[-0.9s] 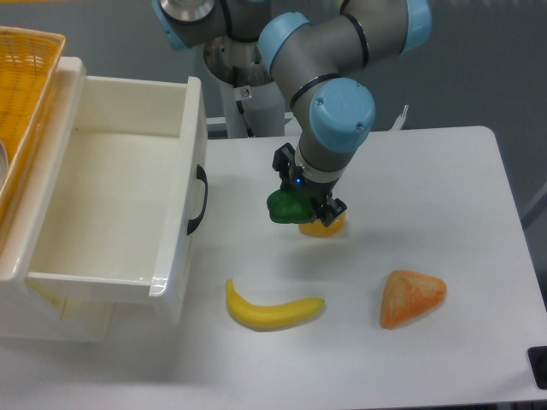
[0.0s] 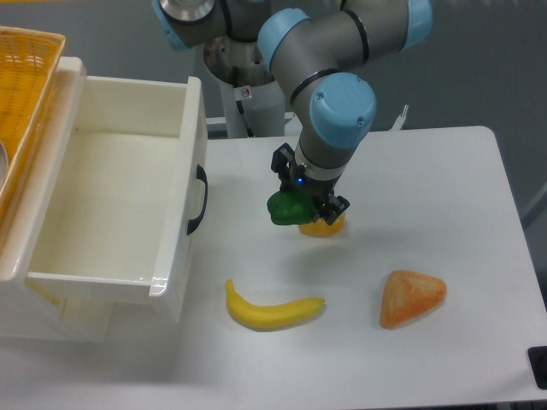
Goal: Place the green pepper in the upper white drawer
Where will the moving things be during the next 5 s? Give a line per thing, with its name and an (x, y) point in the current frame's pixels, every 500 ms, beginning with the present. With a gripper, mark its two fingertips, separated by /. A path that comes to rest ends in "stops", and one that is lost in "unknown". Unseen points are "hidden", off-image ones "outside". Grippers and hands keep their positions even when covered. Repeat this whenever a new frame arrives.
green pepper: (291, 208) (285, 204) (267, 193) (244, 176) (210, 164) (175, 156) (144, 156) (133, 158) (125, 160) (121, 161) (114, 161)
gripper: (302, 215)/(280, 195) (298, 210)/(275, 192) (276, 200)/(249, 183) (258, 179)/(226, 163) (229, 163)/(195, 147) (185, 157)/(152, 141) (156, 161)/(123, 144) (145, 164)/(113, 147) (134, 166)/(101, 147) (132, 169)/(97, 149) (133, 171)/(87, 143)

